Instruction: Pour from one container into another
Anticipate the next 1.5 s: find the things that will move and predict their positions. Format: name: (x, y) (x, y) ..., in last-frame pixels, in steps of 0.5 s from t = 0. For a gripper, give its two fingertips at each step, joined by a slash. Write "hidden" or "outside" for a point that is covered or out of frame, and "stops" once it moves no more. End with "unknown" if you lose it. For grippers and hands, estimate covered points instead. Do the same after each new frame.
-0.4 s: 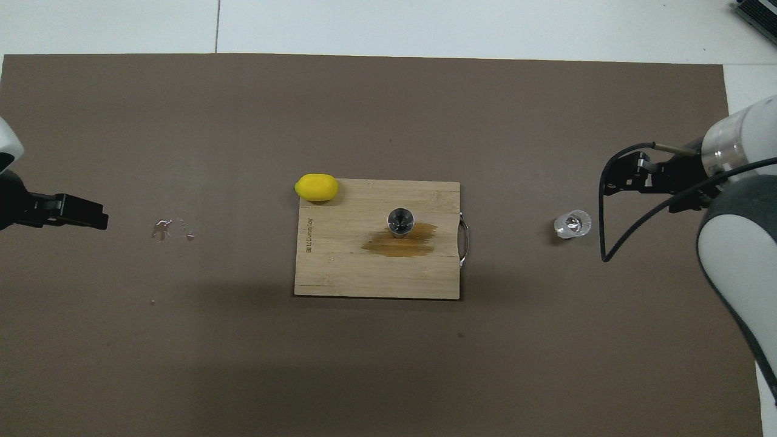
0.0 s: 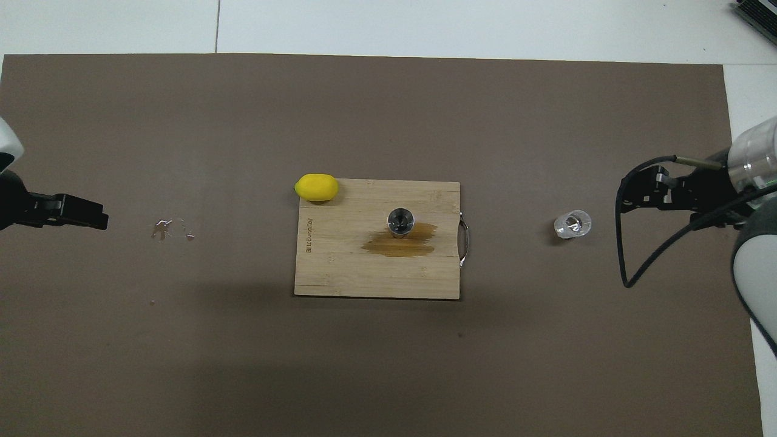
robot's right gripper: (690, 217)/(625, 201) (698, 222)/(631, 212) (694, 226)/(626, 218) (693, 227)/(624, 221)

